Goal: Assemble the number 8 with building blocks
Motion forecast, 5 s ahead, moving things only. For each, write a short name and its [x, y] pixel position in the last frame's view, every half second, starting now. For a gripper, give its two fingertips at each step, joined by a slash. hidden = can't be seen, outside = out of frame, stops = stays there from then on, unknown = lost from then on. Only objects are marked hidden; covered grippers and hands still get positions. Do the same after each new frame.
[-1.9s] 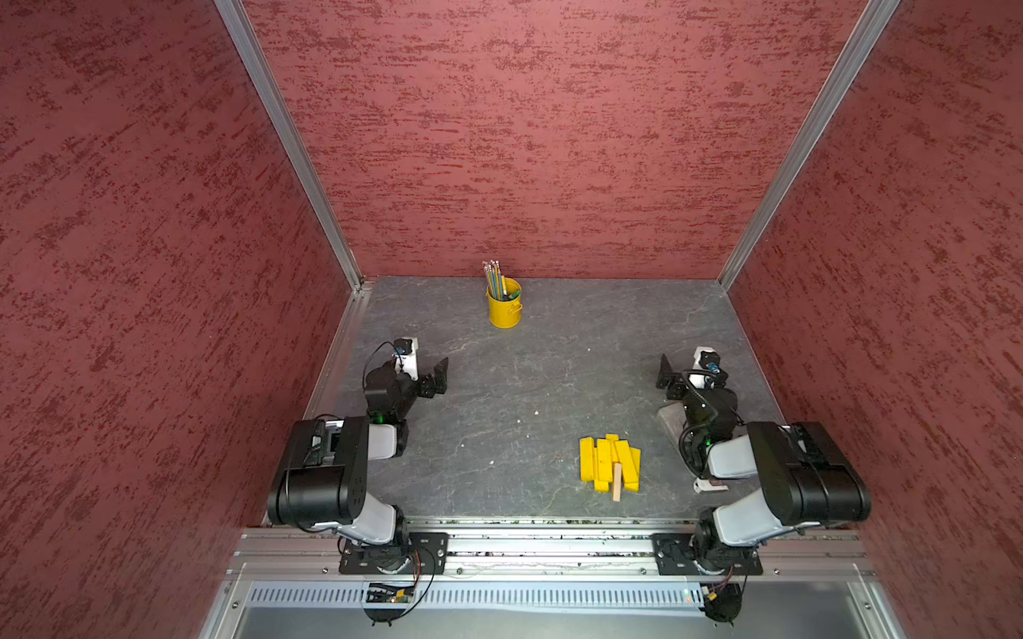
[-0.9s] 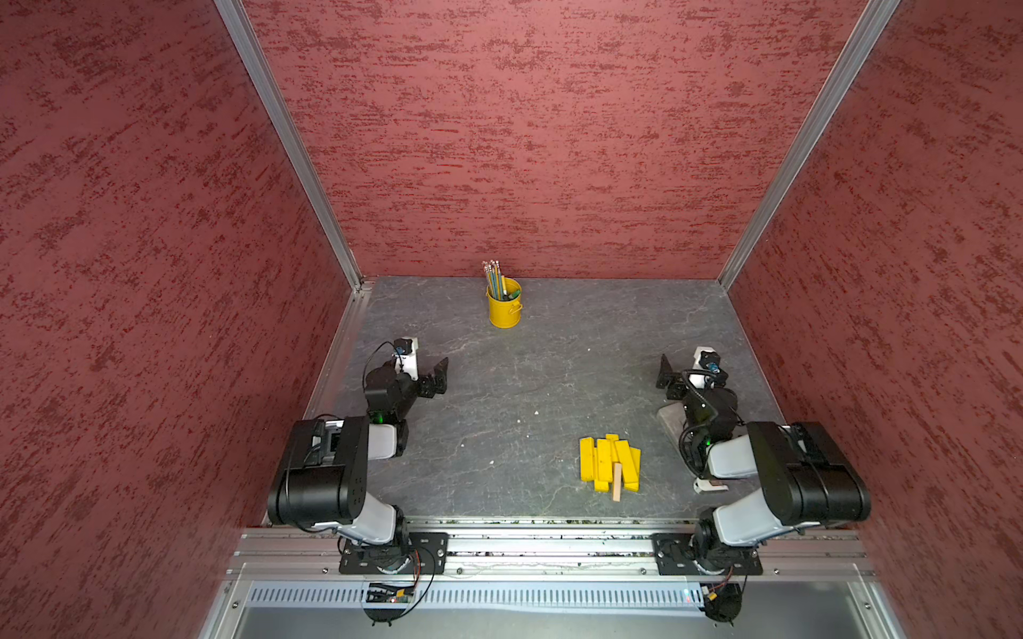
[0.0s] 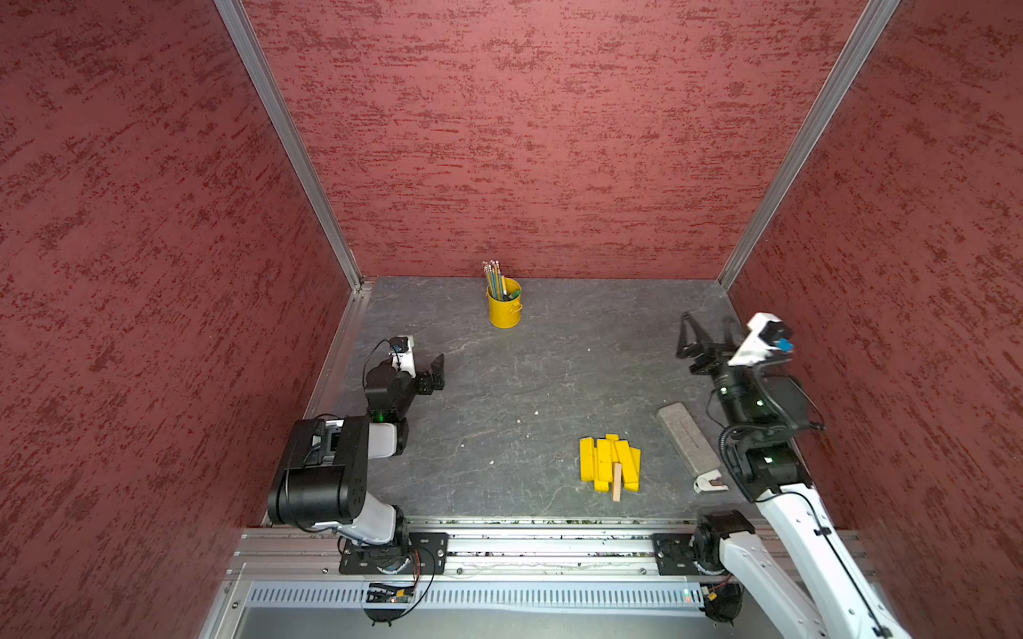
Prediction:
robot's left gripper: [407, 354]/[442, 356] [405, 354]/[440, 355] [404, 354]/[440, 354] [409, 350]/[445, 353] [434, 330]/[465, 346] [441, 346]/[466, 364] [453, 348]/[472, 372] [470, 366]/[489, 392] stops
robot's right gripper: [682, 314]/[720, 318] [611, 288]/[654, 294] [560, 350]/[595, 351] [564, 422]/[598, 426] [556, 417]/[594, 420] [550, 415]/[586, 418] [551, 433]/[587, 434] [556, 453]/[585, 453] [564, 459]/[596, 463] [569, 458]/[595, 460] [581, 460]/[592, 461]

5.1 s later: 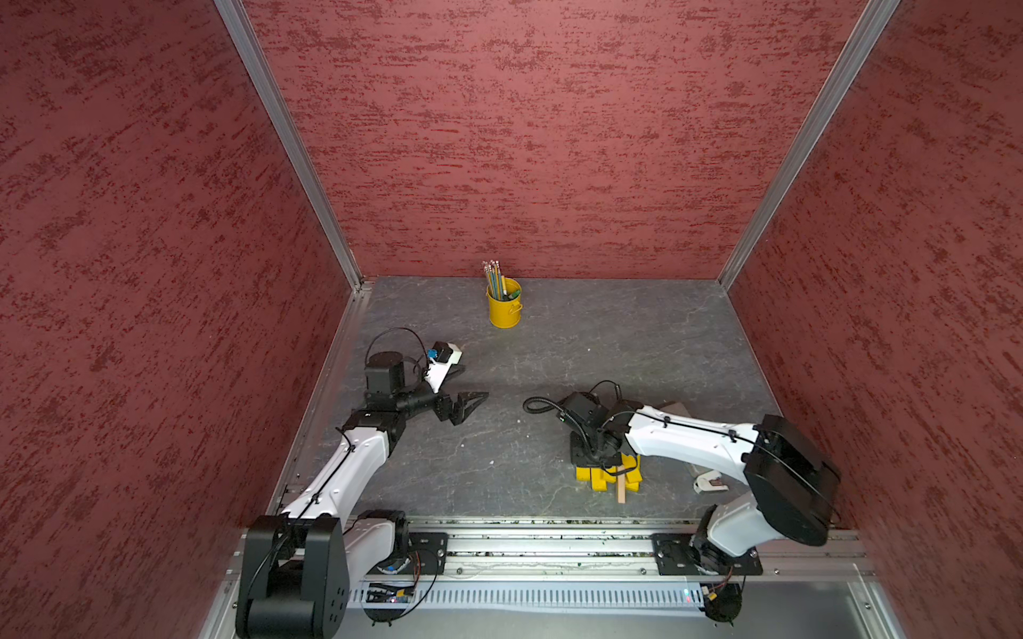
yellow block: [583, 460] [572, 454] [574, 454] [561, 443] [551, 435] stops
robot's right gripper: [578, 458]/[589, 459] [561, 451]/[581, 451] [563, 454]/[581, 454] [553, 442]/[566, 442] [547, 418]/[561, 419] [547, 413]/[569, 414] [571, 429]/[595, 430] [590, 459]/[614, 460] [594, 468]/[616, 469] [601, 462]/[613, 462] [585, 414]/[596, 408]

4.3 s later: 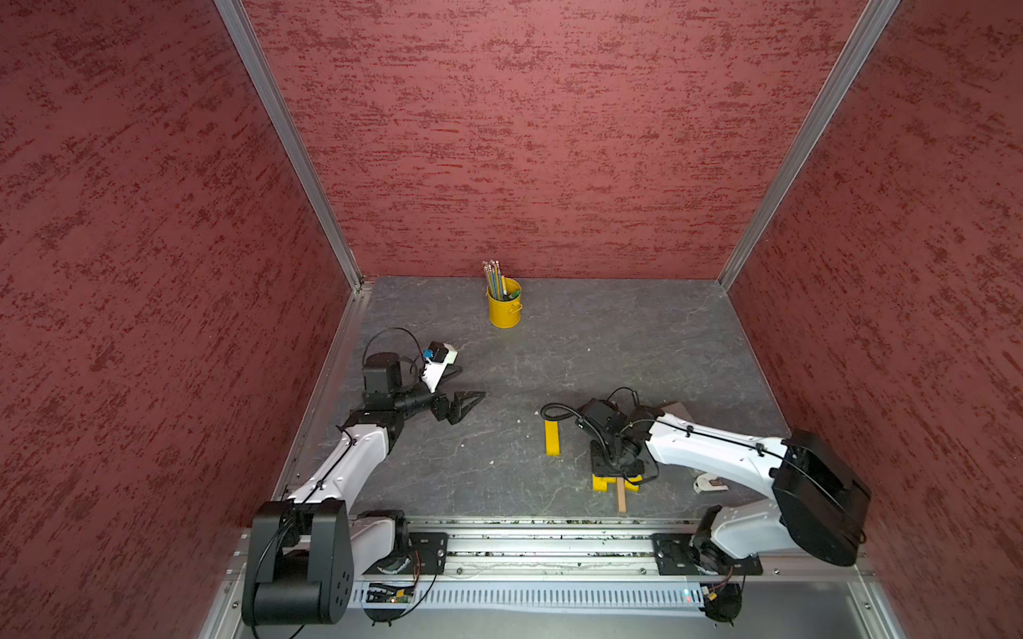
yellow block: [607, 460] [603, 446] [598, 433] [592, 419] [581, 412] [579, 423] [581, 423] [580, 422] hidden [577, 419] [577, 419]
robot's right gripper: [598, 467]/[615, 468] [589, 432]/[601, 429] [602, 411]/[609, 400] [592, 419]/[593, 406] [587, 424]/[586, 411] [590, 429]/[589, 412] [586, 425]/[585, 406] [580, 427]/[579, 408] [581, 436]/[580, 416] [578, 431]/[578, 411] [578, 427]/[578, 412]

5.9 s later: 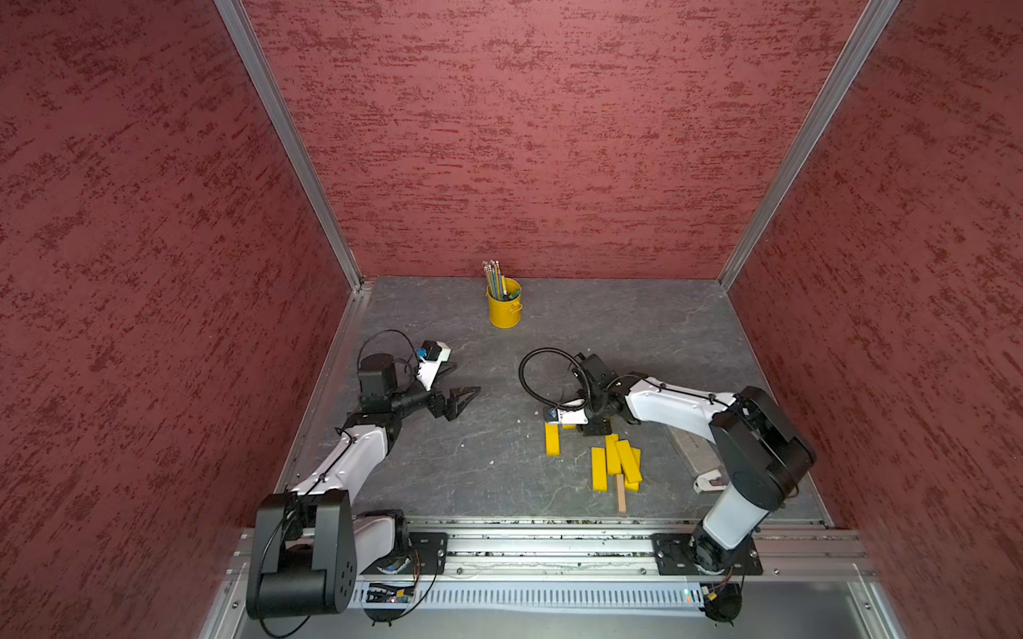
robot's right gripper: [579, 426]/[577, 415] [577, 426]/[575, 414] [575, 425]/[574, 414] [574, 426]/[572, 415] [572, 429]/[570, 411] [575, 436]/[573, 397] [552, 371]/[583, 348] [559, 443]/[588, 442] [579, 477]/[603, 483] stops

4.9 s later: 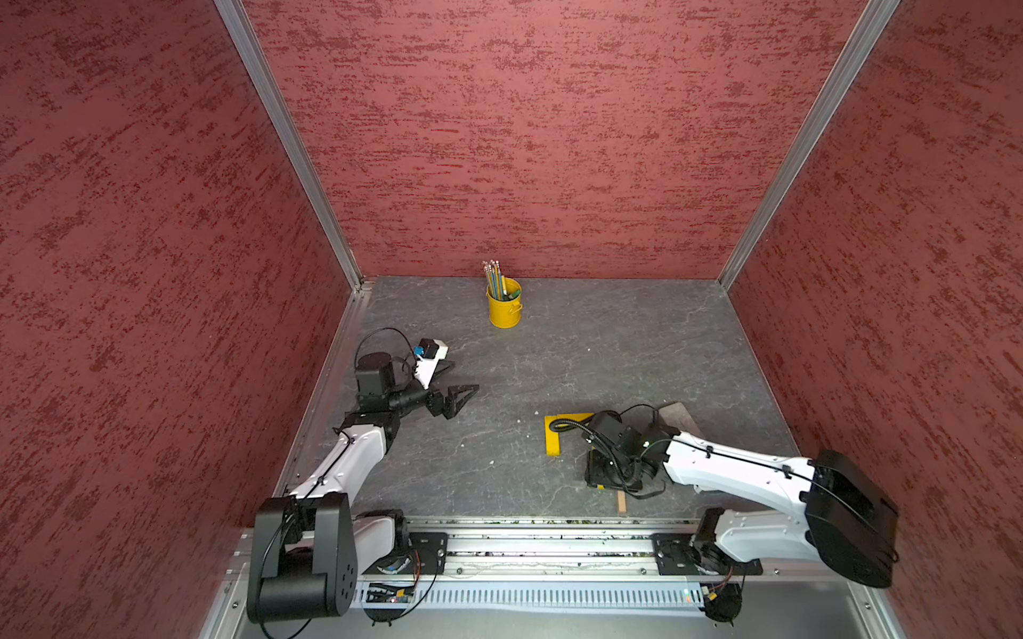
yellow block: [599, 468] hidden hidden hidden [609, 458] [603, 449] stops
robot's right gripper: [586, 477]/[610, 481] [590, 478]/[607, 479] [592, 474]/[605, 475] [590, 471]/[602, 470] [603, 470]/[615, 471] [598, 461]/[611, 461] [595, 458]/[608, 458] [591, 458]/[604, 457] [588, 459]/[604, 458] [578, 451]/[608, 451] [583, 447]/[606, 448]

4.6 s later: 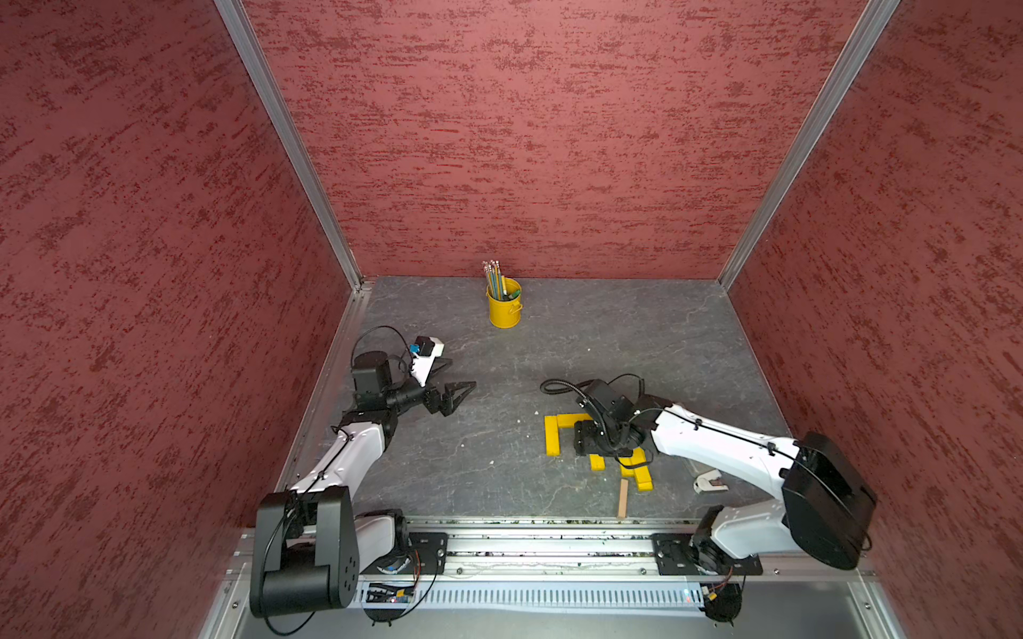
robot's right gripper: [576, 444]/[605, 445] [585, 449]/[608, 449] [586, 454]/[607, 454] [586, 452]/[603, 452] [588, 452]/[603, 452] [588, 451]/[601, 451] [587, 451]/[599, 451] [586, 450]/[598, 450] [581, 450]/[600, 449] [576, 436]/[601, 434] [617, 462]/[640, 463]

